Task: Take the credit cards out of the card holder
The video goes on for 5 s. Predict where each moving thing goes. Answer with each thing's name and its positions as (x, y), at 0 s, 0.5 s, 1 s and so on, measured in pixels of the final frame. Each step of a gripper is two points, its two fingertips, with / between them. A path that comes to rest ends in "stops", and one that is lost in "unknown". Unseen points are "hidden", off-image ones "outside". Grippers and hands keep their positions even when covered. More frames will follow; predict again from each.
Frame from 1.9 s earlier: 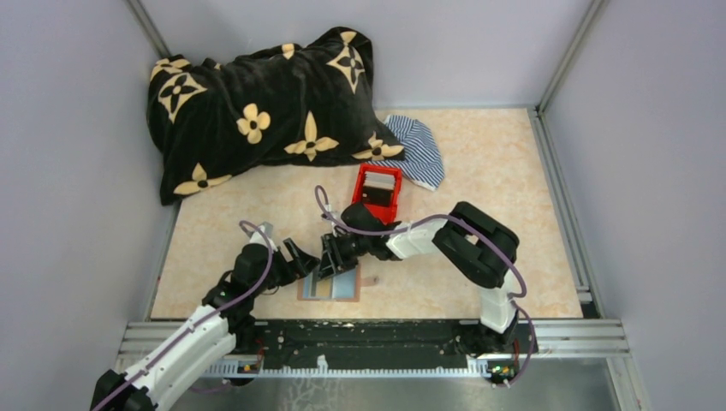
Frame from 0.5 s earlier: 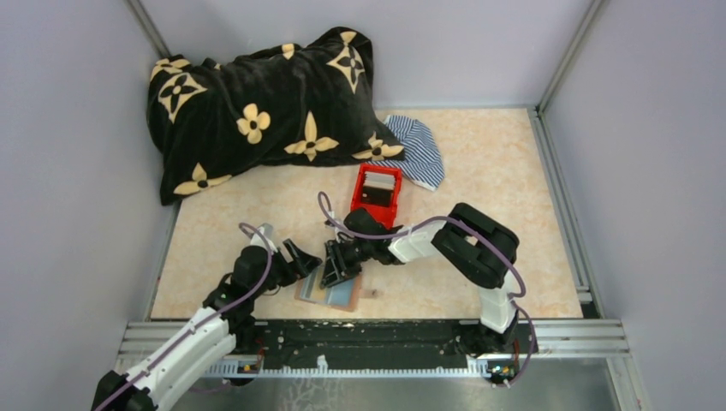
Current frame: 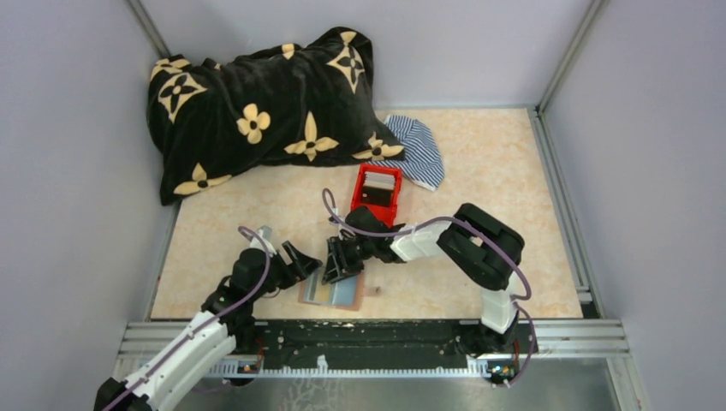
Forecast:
tan card holder with blue sleeves: (331, 288) (338, 287) (334, 290) (331, 290) (332, 284) (334, 279) (334, 277) (337, 281) (337, 283) (333, 281) (332, 272)
robot's right gripper: (323, 282)/(330, 281) (325, 276)/(341, 276) (321, 281)/(339, 283) (317, 281)/(333, 284) (320, 270)/(336, 273) (321, 259)/(337, 263) (321, 251)/(336, 254) (320, 263)/(336, 264) (329, 269)/(345, 272) (322, 303)/(341, 305) (321, 291)/(340, 291)

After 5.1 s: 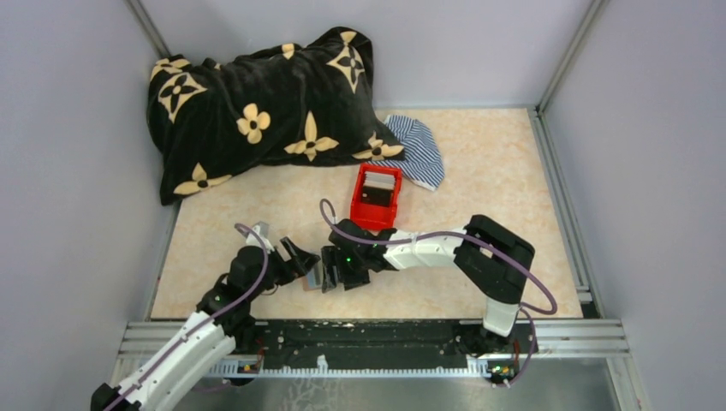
tan card holder with blue sleeves: (332, 270) (333, 269) (333, 269) (331, 268) (324, 268) stops
robot's left gripper: (298, 265)/(318, 257) (300, 257)/(319, 249) (308, 269)/(324, 261) (307, 269)/(323, 261) (307, 270)/(323, 262) (307, 270)/(323, 262) (307, 270)/(323, 262) (307, 268)/(322, 260) (295, 265)/(313, 254) (284, 265)/(300, 252) (295, 266)/(310, 254)
robot's right gripper: (325, 290)/(344, 288) (331, 281)/(347, 278) (322, 278)/(335, 277) (321, 271)/(332, 271) (320, 271)/(327, 274) (318, 271)/(324, 273) stops

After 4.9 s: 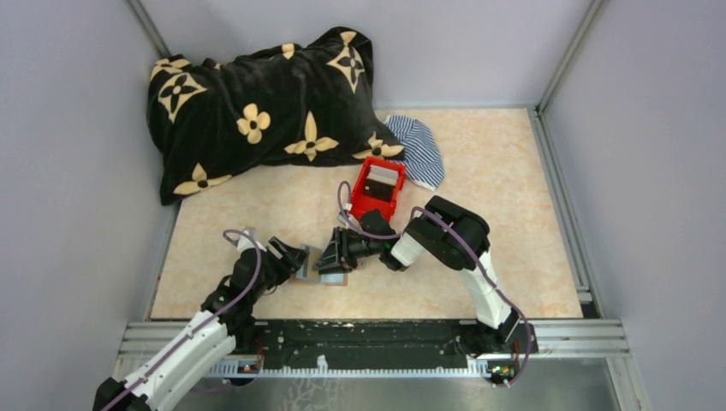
robot's left gripper: (294, 265)/(309, 254) (294, 268)/(310, 256) (286, 268)/(306, 257) (292, 264)/(310, 254) (295, 260)/(314, 251) (296, 263)/(315, 253) (299, 262)/(317, 253) (302, 260)/(320, 251) (301, 260)/(320, 251) (297, 239)/(319, 230) (316, 229)/(337, 224)
robot's right gripper: (314, 269)/(319, 272) (315, 269)/(319, 272) (315, 266)/(317, 267) (316, 266)/(316, 266) (315, 266)/(315, 266) (319, 265)/(319, 265) (323, 267)/(328, 268) (317, 267)/(322, 269) (323, 272)/(323, 272) (335, 268)/(335, 268) (351, 287)/(351, 287)

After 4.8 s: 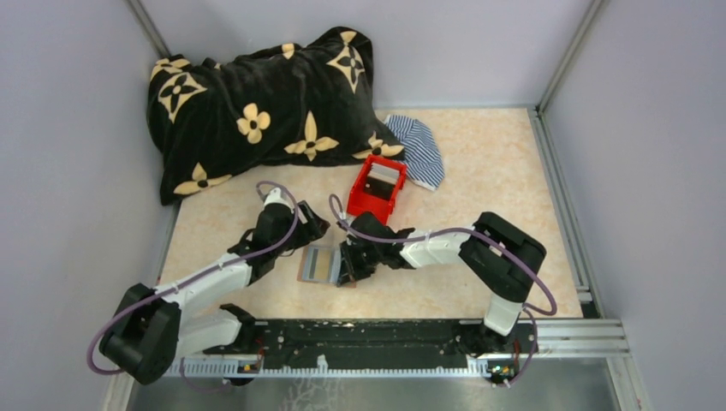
tan card holder with blue sleeves: (328, 266) (328, 265) (329, 265) (330, 264) (332, 263) (334, 261) (338, 260) (347, 257) stops
robot's left gripper: (308, 232)/(328, 223) (324, 250)/(340, 247) (309, 247)/(327, 238) (306, 268)/(330, 258) (313, 264)/(330, 257) (312, 263)/(333, 254) (313, 266)/(333, 257) (327, 264)/(338, 258) (328, 263)/(340, 257) (334, 261)/(344, 255) (338, 255)/(347, 251)
robot's right gripper: (338, 284)/(338, 284) (355, 280)/(355, 280) (356, 279)/(356, 279) (356, 279)/(356, 279) (356, 281)/(356, 281) (356, 281)/(356, 281) (356, 281)/(356, 281) (359, 280)/(359, 280) (359, 254)/(359, 254) (354, 255)/(354, 255) (353, 256)/(353, 256)

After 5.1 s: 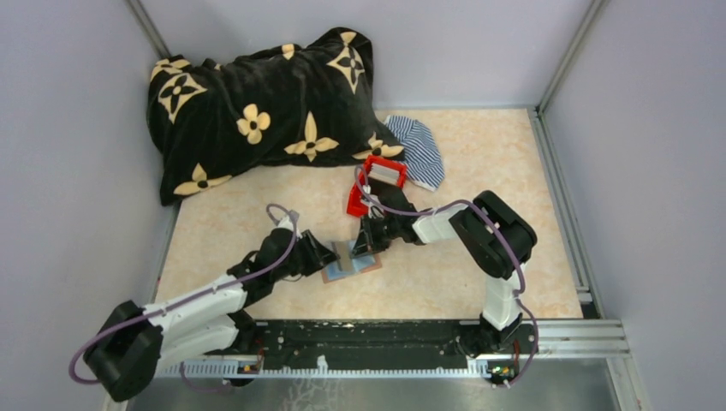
tan card holder with blue sleeves: (349, 258) (348, 258) (348, 258) (348, 259) (348, 259) (348, 259) (348, 259) (357, 262) (365, 266) stops
robot's left gripper: (333, 259)/(339, 255) (334, 261)/(341, 258) (346, 245)/(354, 243) (350, 253)/(358, 251) (349, 236)/(358, 235) (346, 240)/(357, 240) (342, 243)/(354, 243) (336, 248)/(347, 249) (341, 250)/(351, 251) (357, 257)/(366, 257) (363, 275)/(370, 272)
robot's right gripper: (352, 257)/(352, 257) (351, 257)/(351, 257) (351, 257)/(351, 257) (351, 257)/(351, 257) (354, 258)/(354, 258) (354, 258)/(354, 258) (355, 258)/(355, 258) (366, 262)/(366, 262) (389, 251)/(389, 251) (386, 258)/(386, 258) (382, 263)/(382, 263)

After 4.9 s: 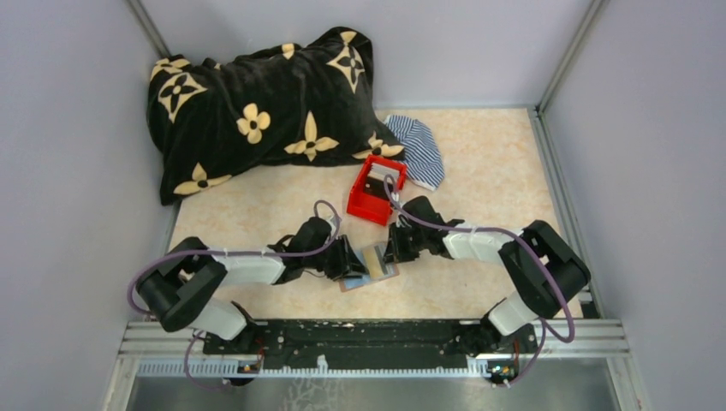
robot's left gripper: (362, 276)/(369, 273) (370, 271)/(376, 267) (374, 270)/(374, 270) (370, 270)/(370, 270) (365, 269)/(374, 263) (374, 267)/(383, 259) (373, 267)/(383, 259) (369, 262)/(379, 254) (366, 258)/(376, 250) (362, 261)/(372, 253) (363, 262)/(374, 256)
robot's right gripper: (382, 263)/(382, 263) (379, 265)/(379, 265) (378, 266)/(378, 266) (379, 265)/(379, 265) (383, 264)/(383, 264) (402, 251)/(402, 251) (396, 249)/(396, 249) (394, 255)/(394, 255) (392, 277)/(392, 277) (396, 266)/(396, 266) (390, 253)/(391, 253)

